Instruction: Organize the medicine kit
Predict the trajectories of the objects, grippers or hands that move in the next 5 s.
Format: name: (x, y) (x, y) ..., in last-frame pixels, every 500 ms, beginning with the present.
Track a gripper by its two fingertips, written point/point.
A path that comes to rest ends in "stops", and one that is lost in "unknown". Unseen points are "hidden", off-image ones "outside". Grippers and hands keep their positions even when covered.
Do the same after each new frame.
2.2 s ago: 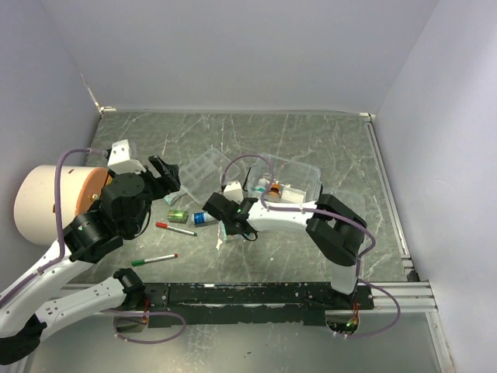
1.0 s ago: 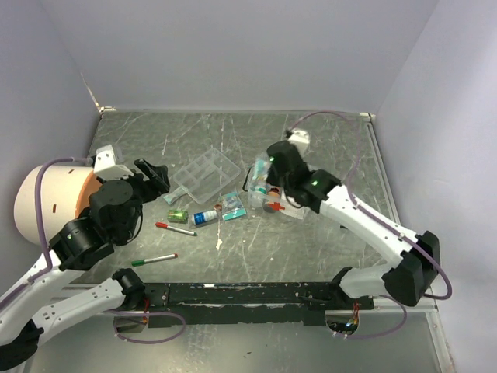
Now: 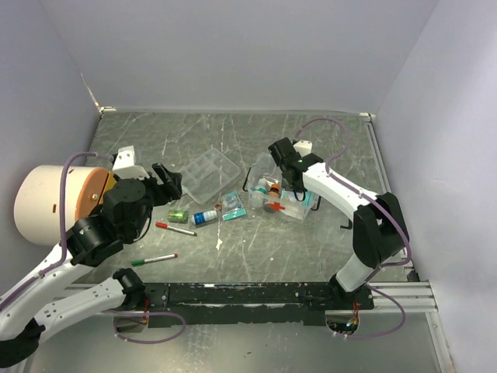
robot's left gripper: (155, 177)/(179, 172) (156, 177)/(180, 173) (158, 178)/(182, 174) (159, 179)/(183, 174) (156, 179)/(180, 173) (138, 181)/(161, 171) (138, 183)/(161, 172) (135, 184)/(158, 173) (137, 184)/(160, 173) (139, 184)/(162, 173) (141, 184)/(165, 174)
robot's right gripper: (295, 187)/(296, 188) (289, 184)/(294, 184) (291, 191)/(295, 191) (290, 176)/(298, 178) (240, 170)/(258, 169) (218, 195)/(229, 191) (222, 205)/(229, 202) (227, 202)/(232, 200) (225, 200)/(233, 197) (221, 199)/(230, 194) (220, 197)/(229, 193)

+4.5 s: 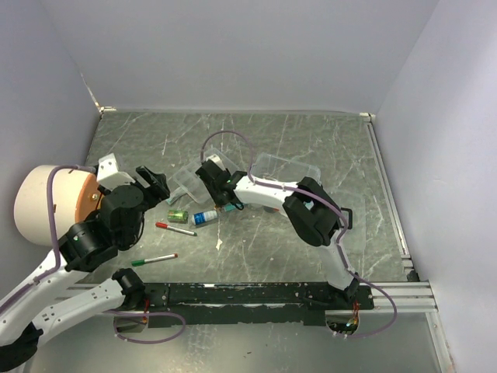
clear bag with teal header: (230, 199) (229, 197) (229, 196) (227, 194) (232, 180) (263, 168) (289, 189) (293, 198) stops
robot's right gripper: (221, 199)/(230, 194) (220, 197)/(229, 192) (222, 194)/(229, 191) (222, 195)/(223, 194) (220, 168)/(222, 168) (266, 155)/(267, 155) (288, 177)/(289, 177) (286, 191)/(288, 191) (287, 195)/(288, 195) (287, 197)/(294, 199) (280, 176)/(292, 179)

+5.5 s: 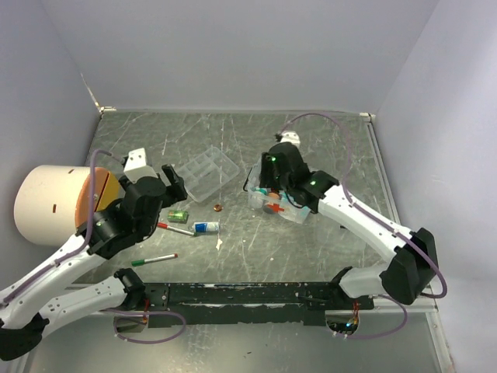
blue and white roll: (206, 227) (206, 227) (206, 227) (204, 227) (203, 219) (234, 179) hidden hidden hidden hidden (274, 180)
robot's left gripper: (154, 185)/(181, 178) (136, 181)/(163, 170) (121, 174)/(149, 162) (124, 175)/(152, 164) (125, 175)/(153, 164) (126, 179)/(154, 168) stops
robot's right gripper: (261, 176)/(276, 176) (207, 203)/(221, 198) (198, 226)/(207, 215) (203, 233)/(208, 222) (206, 228)/(209, 222) (229, 179)/(234, 174) (270, 175)/(274, 170) (280, 182)/(284, 177) (277, 180)/(284, 171) (281, 176)/(286, 171) (284, 181)/(286, 180)

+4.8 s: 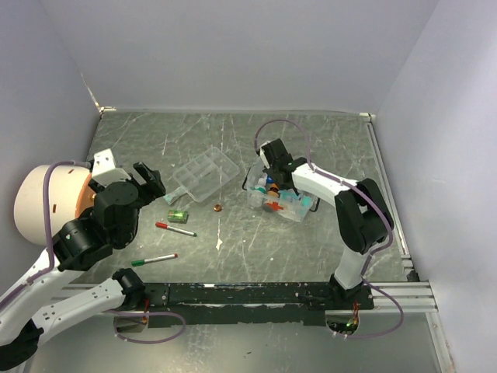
robot's right gripper: (285, 182)/(287, 180) (281, 183)/(284, 181) (285, 180)/(290, 178) (287, 182)/(291, 180) (284, 191)/(294, 186) (286, 199)/(295, 192) (295, 194)/(300, 190) (299, 187)/(300, 187) (295, 181)/(296, 181) (301, 186)/(301, 185) (294, 195)/(295, 194)

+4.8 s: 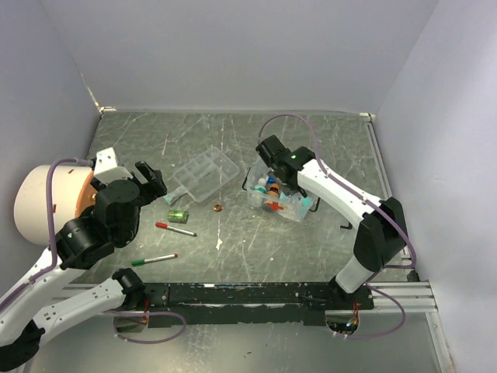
clear divided tray: (206, 174) (206, 174) (206, 174) (206, 174) (206, 174) (206, 174) (206, 174) (206, 174) (208, 174) (211, 174) (217, 175)
robot's left gripper: (131, 180)/(158, 170) (132, 180)/(159, 170) (133, 179)/(160, 170) (132, 179)/(159, 170) (128, 179)/(155, 169) (128, 179)/(155, 169) (142, 177)/(170, 171) (186, 188)/(212, 190) (183, 190)/(201, 187) (201, 187)/(210, 186) (220, 185)/(230, 184)
robot's right gripper: (296, 190)/(297, 189) (293, 198)/(294, 197) (288, 184)/(289, 183) (277, 177)/(278, 177) (288, 197)/(289, 197) (298, 190)/(306, 191) (307, 177)/(319, 179) (326, 199)/(342, 207) (310, 187)/(324, 192) (267, 174)/(280, 174) (258, 181)/(271, 181)

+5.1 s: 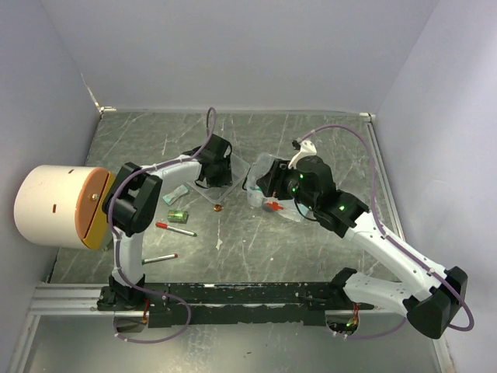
small pale teal sachet: (175, 195) (175, 195) (175, 195) (175, 195) (175, 195) (175, 195) (175, 195) (177, 192) (181, 179) (217, 166) (233, 167)
robot's left gripper: (221, 186)/(232, 185) (178, 179)/(198, 170) (159, 190)/(175, 180) (159, 204)/(172, 197) (164, 197)/(164, 197) (162, 202)/(174, 192) (166, 199)/(174, 191) (167, 193)/(168, 193) (173, 176)/(173, 176) (222, 155)/(222, 155) (237, 166)/(237, 166)
robot's right gripper: (258, 181)/(272, 181) (262, 181)/(275, 181) (260, 183)/(274, 184) (261, 186)/(274, 187) (262, 185)/(275, 186) (262, 185)/(275, 187) (263, 186)/(276, 187) (264, 186)/(277, 187) (272, 183)/(286, 185) (295, 182)/(308, 186) (292, 187)/(305, 191)

